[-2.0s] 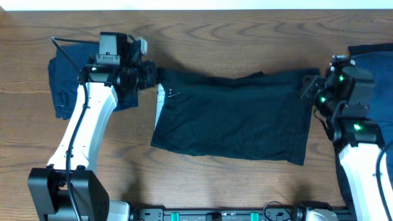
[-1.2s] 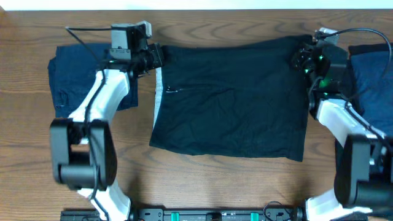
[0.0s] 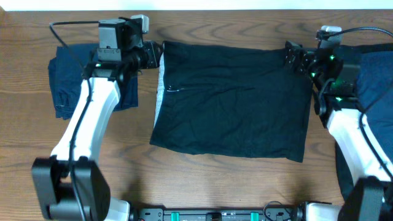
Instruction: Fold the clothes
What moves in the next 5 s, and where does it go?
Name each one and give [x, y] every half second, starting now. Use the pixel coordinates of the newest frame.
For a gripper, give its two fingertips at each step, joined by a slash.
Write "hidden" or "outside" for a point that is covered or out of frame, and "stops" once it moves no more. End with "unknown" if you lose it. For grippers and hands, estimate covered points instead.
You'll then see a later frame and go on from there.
black shorts: [232, 101] [232, 101] [232, 101] [232, 101] [232, 101] [232, 101] [232, 101] [232, 100] [232, 99] [232, 95] [232, 93]
robot's left gripper: [161, 48]/[164, 47] [156, 85]/[158, 84] [156, 103]/[157, 103] [167, 126]/[168, 126] [173, 134]/[174, 134] [163, 131]/[163, 131] [168, 128]/[169, 128] [173, 122]/[173, 122] [173, 121]/[173, 121] [170, 121]/[176, 121] [168, 120]/[178, 120]
robot's right gripper: [286, 43]/[316, 45] [285, 57]/[285, 57] [277, 78]/[277, 78] [283, 69]/[283, 69] [285, 69]/[285, 69] [285, 70]/[285, 70] [282, 65]/[282, 65] [278, 56]/[278, 56] [281, 42]/[281, 42] [277, 31]/[285, 31] [292, 34]/[294, 35]

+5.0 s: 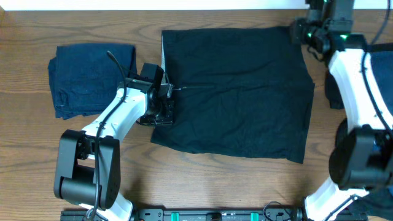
robot's left gripper: [168, 120]/[178, 120] [167, 121]/[179, 121] [167, 121]/[179, 121] [167, 121]/[179, 121] [167, 121]/[179, 121] [167, 124]/[179, 123] [171, 95]/[182, 95] [169, 92]/[181, 92] [172, 91]/[176, 92] [171, 86]/[172, 86] [167, 87]/[167, 87]
robot's right gripper: [291, 30]/[295, 30] [288, 66]/[288, 66] [287, 71]/[287, 71] [287, 60]/[287, 60] [289, 59]/[308, 61] [284, 96]/[301, 99] [279, 108]/[294, 112] [280, 108]/[296, 111] [280, 107]/[296, 111] [283, 108]/[298, 111] [314, 106]/[320, 109]

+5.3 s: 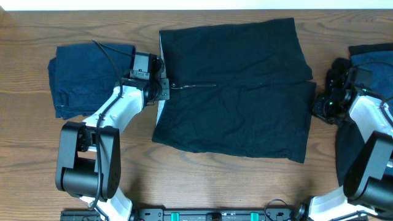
robot's left gripper: [167, 87]/[167, 87] [168, 84]/[180, 85] [170, 85]/[183, 85] stops
robot's right gripper: [311, 111]/[317, 114] [310, 112]/[316, 115] [313, 114]/[313, 114] [311, 114]/[311, 114] [308, 116]/[308, 116] [308, 117]/[308, 117] [308, 115]/[308, 115] [316, 119]/[316, 119] [315, 119]/[315, 119] [309, 118]/[309, 118] [308, 120]/[308, 120]

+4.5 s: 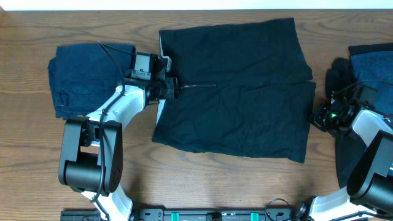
robot's left gripper: [171, 86]/[183, 86] [171, 86]/[183, 86] [171, 86]/[183, 86] [168, 88]/[182, 88] [173, 87]/[183, 87] [174, 88]/[182, 88] [178, 89]/[178, 89] [170, 85]/[171, 85] [159, 87]/[174, 86] [161, 86]/[162, 86] [163, 116]/[163, 116]
robot's right gripper: [309, 118]/[309, 118] [308, 120]/[308, 120] [308, 120]/[308, 120] [308, 120]/[308, 120] [308, 120]/[308, 120] [308, 120]/[308, 120] [309, 119]/[309, 119] [309, 119]/[309, 119] [308, 118]/[310, 120] [320, 81]/[320, 81] [304, 73]/[304, 73]

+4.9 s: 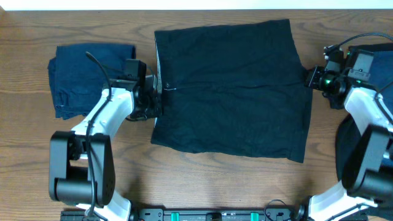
robot's left gripper: [163, 112]/[163, 112] [163, 122]/[163, 122] stops
robot's right gripper: [305, 73]/[305, 73] [304, 75]/[305, 75] [316, 76]/[325, 81] [299, 124]/[309, 130] [299, 152]/[310, 160] [297, 151]/[306, 158] [292, 150]/[303, 157] [290, 154]/[301, 162] [290, 152]/[305, 164] [295, 155]/[298, 158] [296, 155]/[296, 155]

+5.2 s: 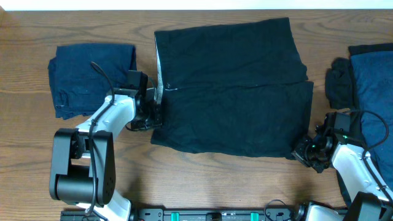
black shorts: [230, 89] [231, 89] [231, 89] [229, 93] [226, 100] [223, 107] [222, 101] [228, 87] [227, 82] stops
robot's left gripper: [159, 124]/[167, 123] [150, 140]/[169, 136] [153, 144]/[170, 135] [165, 143]/[167, 142] [164, 151]/[164, 150] [156, 166]/[157, 165] [155, 146]/[156, 146] [151, 91]/[152, 91] [150, 72]/[150, 72] [156, 67]/[157, 67] [156, 76]/[157, 76]
robot's right gripper: [296, 155]/[296, 155] [296, 155]/[296, 155] [296, 155]/[296, 155] [296, 156]/[296, 156] [303, 149]/[303, 149] [306, 153]/[306, 153] [316, 116]/[316, 116] [310, 70]/[310, 70] [299, 49]/[299, 49] [285, 46]/[285, 46] [279, 41]/[279, 41]

